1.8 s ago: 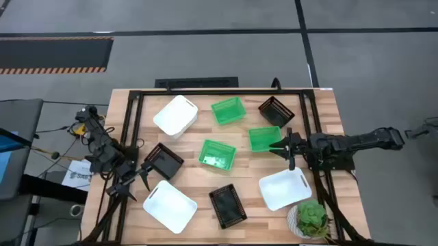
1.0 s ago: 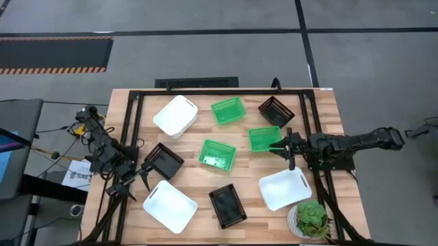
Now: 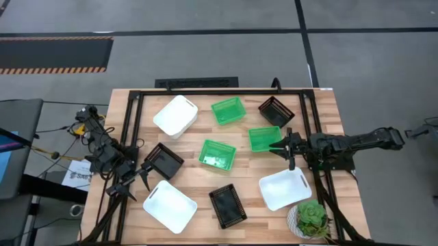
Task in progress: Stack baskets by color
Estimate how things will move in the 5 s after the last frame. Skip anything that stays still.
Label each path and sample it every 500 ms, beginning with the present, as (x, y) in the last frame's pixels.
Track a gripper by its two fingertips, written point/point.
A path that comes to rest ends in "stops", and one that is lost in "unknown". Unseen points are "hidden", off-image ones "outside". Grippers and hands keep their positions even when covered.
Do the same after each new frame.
robot's left gripper: (149, 192)/(137, 201) (149, 192)/(137, 201) (149, 192)/(137, 201) (149, 192)/(137, 201) (152, 181)/(141, 190) (159, 168)/(150, 177) (155, 162)/(145, 171) (148, 146)/(141, 155) (150, 155)/(142, 166) (160, 158)/(155, 169) (163, 145)/(163, 154)
robot's right gripper: (269, 151)/(269, 146) (269, 151)/(269, 146) (269, 147)/(269, 144) (269, 141)/(269, 140) (271, 137)/(270, 135) (273, 135)/(272, 133) (276, 131)/(275, 128) (286, 116)/(284, 112) (245, 134)/(247, 126) (238, 157)/(243, 150) (246, 164)/(254, 158)

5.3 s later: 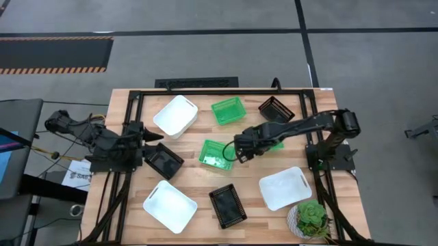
green plastic basket: (265, 139) (265, 139) (266, 137) (245, 117) (231, 107) (229, 109) stops
robot's right gripper: (249, 153)/(258, 148) (248, 145)/(256, 141) (252, 145)/(253, 145) (236, 129)/(236, 129) (219, 110)/(219, 110) (218, 117)/(218, 117) (216, 118)/(219, 116) (217, 129)/(224, 121) (220, 156)/(223, 147) (220, 150)/(223, 141) (222, 145)/(223, 141)

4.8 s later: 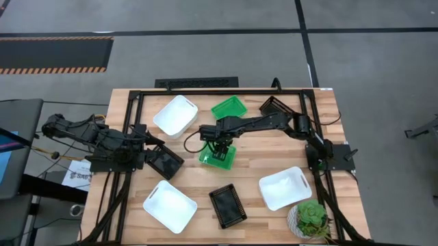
green plastic basket: (217, 154) (221, 137) (226, 120) (232, 109) (234, 108) (234, 111) stops
robot's right gripper: (221, 148)/(224, 140) (223, 143)/(223, 142) (229, 114)/(229, 114) (236, 97)/(236, 97) (233, 100)/(233, 100) (233, 105)/(232, 103) (233, 107)/(230, 100) (233, 111)/(233, 102) (243, 143)/(247, 136) (235, 183)/(242, 177) (232, 201)/(239, 195)

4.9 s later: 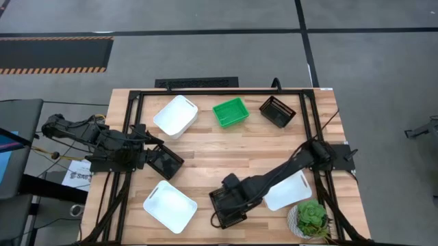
black plastic basket: (228, 206) (228, 208) (228, 207) (229, 204) (229, 190) (233, 174) (246, 161) (251, 148) (251, 146) (251, 144) (259, 126)
robot's right gripper: (232, 199)/(239, 194) (234, 201)/(241, 196) (234, 201)/(240, 196) (235, 193)/(235, 193) (232, 176)/(232, 176) (234, 159)/(234, 159) (251, 152)/(251, 152) (254, 138)/(254, 137) (252, 140)/(257, 136) (257, 142)/(258, 141) (264, 122)/(264, 122)

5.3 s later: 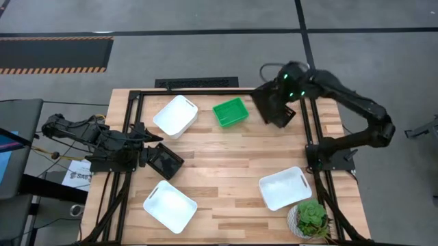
black plastic basket: (270, 103) (286, 92) (278, 104) (278, 108) stops
robot's right gripper: (277, 97)/(277, 97) (292, 87)/(293, 87) (282, 97)/(283, 97) (282, 101)/(283, 101) (283, 102)/(284, 101) (284, 103)/(286, 101) (283, 103)/(289, 99) (281, 96)/(286, 92) (274, 100)/(279, 96) (262, 135)/(266, 129) (249, 177)/(253, 171)

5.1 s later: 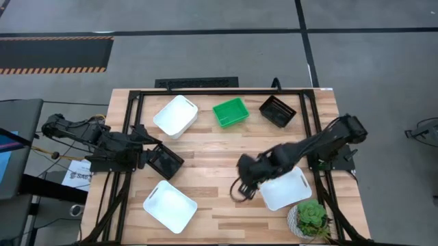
black plastic basket: (164, 161) (164, 161) (165, 162) (171, 164) (180, 168) (189, 172) (193, 174) (193, 174) (193, 174) (195, 175) (196, 177)
robot's left gripper: (162, 143)/(164, 152) (155, 146)/(160, 155) (151, 143)/(158, 152) (172, 154)/(177, 163) (197, 153)/(200, 162) (195, 148)/(198, 158) (178, 144)/(180, 154) (173, 143)/(176, 154) stops
robot's right gripper: (243, 185)/(247, 178) (236, 197)/(240, 190) (236, 197)/(239, 190) (234, 197)/(238, 191) (229, 190)/(233, 185) (217, 171)/(222, 167) (212, 167)/(218, 164) (203, 171)/(208, 168) (201, 172)/(206, 169) (203, 172)/(207, 170) (206, 172)/(206, 171)

